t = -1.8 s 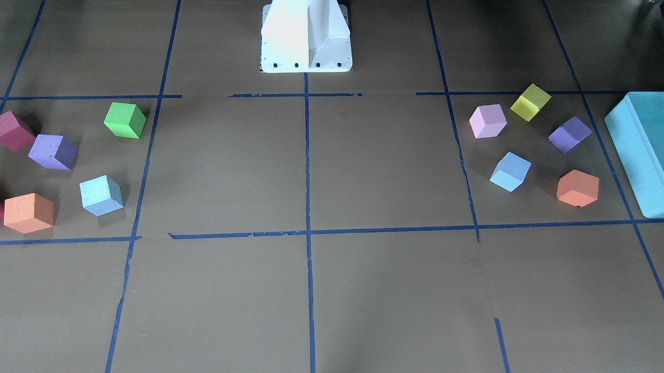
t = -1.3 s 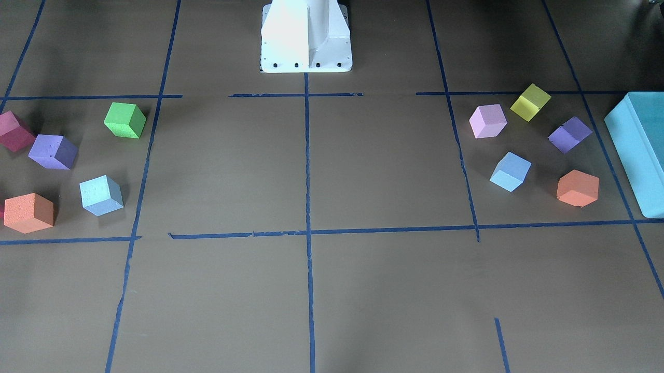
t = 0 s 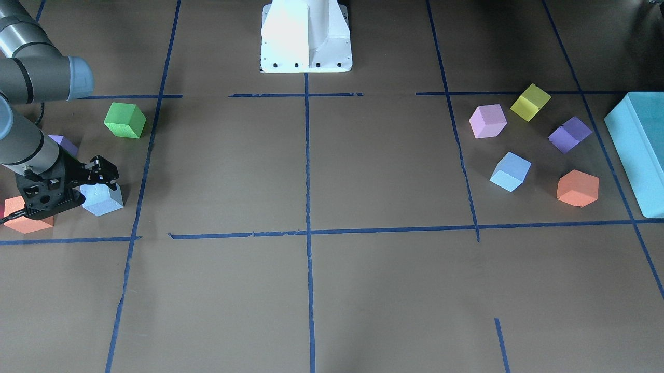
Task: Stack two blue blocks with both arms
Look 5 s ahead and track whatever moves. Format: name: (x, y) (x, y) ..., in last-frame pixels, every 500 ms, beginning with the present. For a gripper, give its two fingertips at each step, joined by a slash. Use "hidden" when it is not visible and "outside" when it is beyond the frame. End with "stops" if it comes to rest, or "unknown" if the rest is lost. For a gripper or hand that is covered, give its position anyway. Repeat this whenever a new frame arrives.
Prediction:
light blue block: (102, 195) (102, 195) (109, 195) (129, 194) (163, 194) (218, 194) (272, 195) (308, 195) stops
robot's right gripper: (114, 188)/(72, 203) (116, 190)/(76, 204) (120, 189)/(83, 202) (122, 191)/(99, 200) (197, 187)/(175, 193) (292, 189)/(269, 190) (315, 193)/(294, 193) (327, 190)/(292, 190) (324, 193)/(284, 193) (237, 201)/(190, 205) (72, 200)/(19, 215)

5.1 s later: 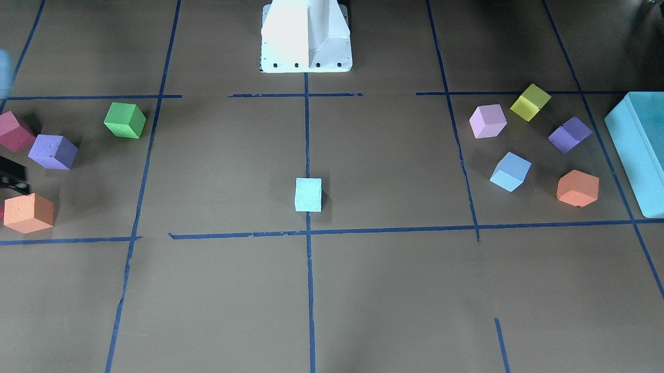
light blue block: (510, 172) (510, 172) (510, 172) (510, 172) (510, 172) (510, 172) (510, 172) (509, 172) (507, 173) (489, 177) (448, 187)
robot's left gripper: outside outside (653, 164)/(612, 149) (585, 185)/(547, 169) (547, 188)/(513, 170) (549, 183)/(514, 166) (536, 179)/(503, 162) (528, 178)/(497, 162) (524, 177)/(496, 164) (507, 179)/(488, 169) (461, 186)/(440, 178)
robot's right gripper: (28, 192)/outside outside outside outside stops

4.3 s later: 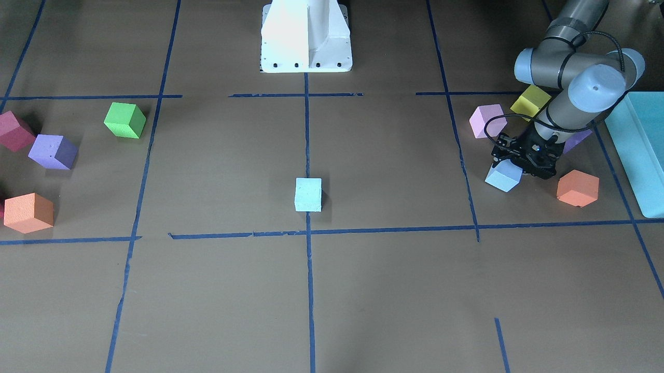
light blue block: (505, 173) (464, 183) (414, 185) (357, 184) (307, 182) stops
robot's left gripper: (514, 177)/(495, 167) (485, 185)/(466, 176) (398, 180)/(376, 175) (332, 182)/(309, 181) (322, 180)/(298, 178) (323, 180)/(296, 179) (326, 173)/(286, 170) (401, 168)/(359, 160) (564, 180)/(520, 163) outside/(646, 135) outside

